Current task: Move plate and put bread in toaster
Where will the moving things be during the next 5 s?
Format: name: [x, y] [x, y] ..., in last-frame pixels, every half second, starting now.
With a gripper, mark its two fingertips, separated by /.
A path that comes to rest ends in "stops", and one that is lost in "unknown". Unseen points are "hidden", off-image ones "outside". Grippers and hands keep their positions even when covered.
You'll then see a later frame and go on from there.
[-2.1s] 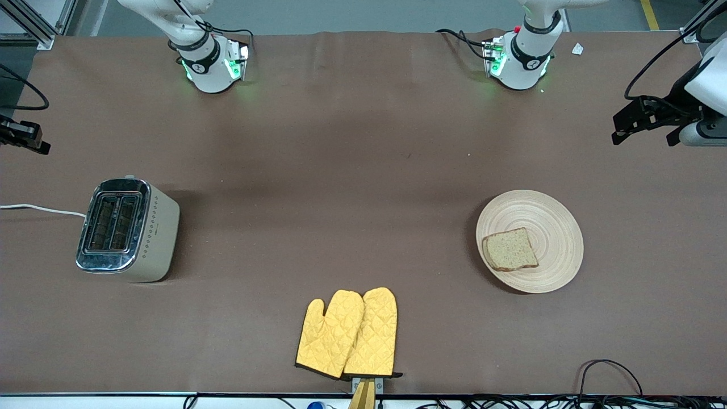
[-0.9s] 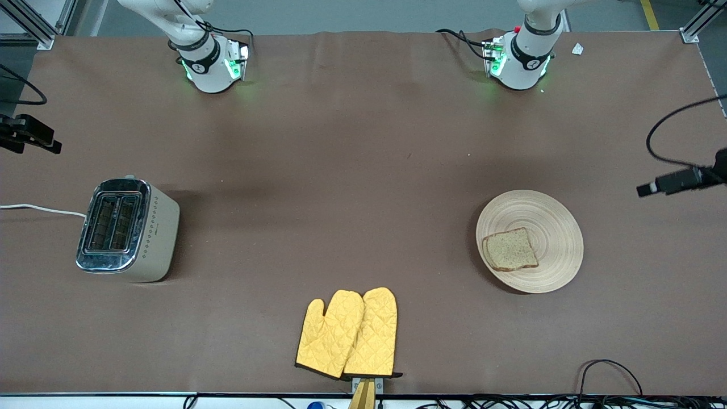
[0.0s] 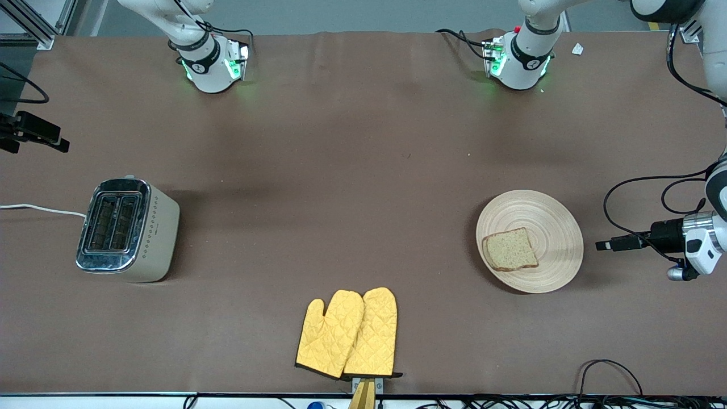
round wooden plate: [529, 241] [529, 241] [529, 241] [529, 241] [529, 241] [529, 240] [521, 232] [493, 227] [430, 209] [385, 203] [370, 209]
slice of bread: [510, 250] [510, 250] [510, 250] [510, 250] [510, 250] [509, 246] [499, 237] [469, 232] [406, 210] [362, 204] [347, 211]
robot's left gripper: [597, 247]/[612, 243] [593, 249]/[603, 250] [583, 246]/[589, 249] [579, 243]/[582, 246] [577, 242]/[579, 244] [577, 241]/[578, 242] [572, 236]/[573, 237] [545, 237]/[545, 238] [479, 226]/[479, 228] [430, 221]/[431, 222] [395, 229]/[397, 230]
robot's right gripper: [20, 149]/[66, 148] [22, 149]/[68, 148] [25, 149]/[71, 148] [25, 149]/[71, 148] [42, 152]/[88, 148] [72, 179]/[110, 176] [113, 211]/[148, 213] [160, 223]/[193, 230] [190, 235]/[220, 242] [232, 234]/[260, 241] [239, 232]/[266, 240]

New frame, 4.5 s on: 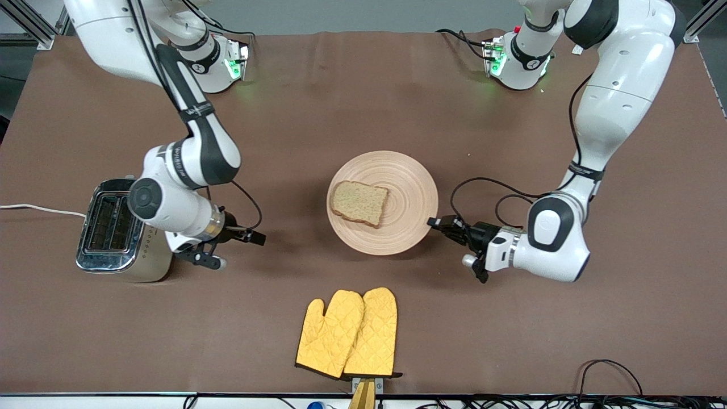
round wooden plate: [383, 202] [369, 210] [355, 217] [341, 224] stops
slice of bread: [359, 203] [346, 212] [333, 220] [320, 228] [319, 228] [320, 229] [320, 229] hidden hidden hidden hidden
robot's left gripper: [428, 221]/[429, 222] [394, 229]/[395, 231] [384, 231]/[387, 233] [409, 248]/[426, 254] [452, 256]/[477, 263] [526, 223]/[560, 227] [595, 184]/[642, 181] [644, 154]/[695, 148] [649, 151]/[700, 147] [627, 149]/[676, 147] [627, 147]/[677, 146]
robot's right gripper: [235, 233]/[262, 241] [239, 232]/[266, 240] [256, 227]/[285, 231] [274, 228]/[299, 228] [284, 228]/[300, 229] [288, 229]/[298, 229] [294, 230]/[295, 230] [277, 225]/[277, 225] [204, 221]/[205, 221] [130, 214]/[131, 214] [72, 213]/[73, 213]

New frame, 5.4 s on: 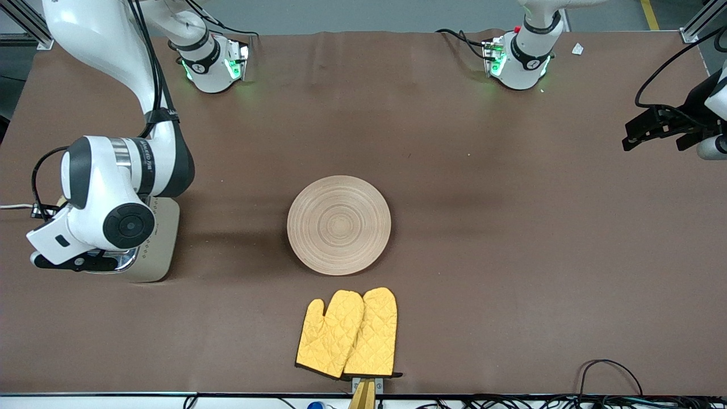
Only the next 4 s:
slice of bread: [64, 210] [77, 207] [90, 208] [104, 212] [110, 215] [116, 218] [115, 226] hidden [115, 226]
robot's right gripper: [61, 212]/[61, 213] [75, 212]/[76, 212] [86, 214]/[86, 215] [99, 218]/[100, 218] [113, 220]/[114, 220] [119, 223]/[120, 223] [104, 231]/[106, 230] [95, 233]/[130, 234] [23, 197]/[69, 207]

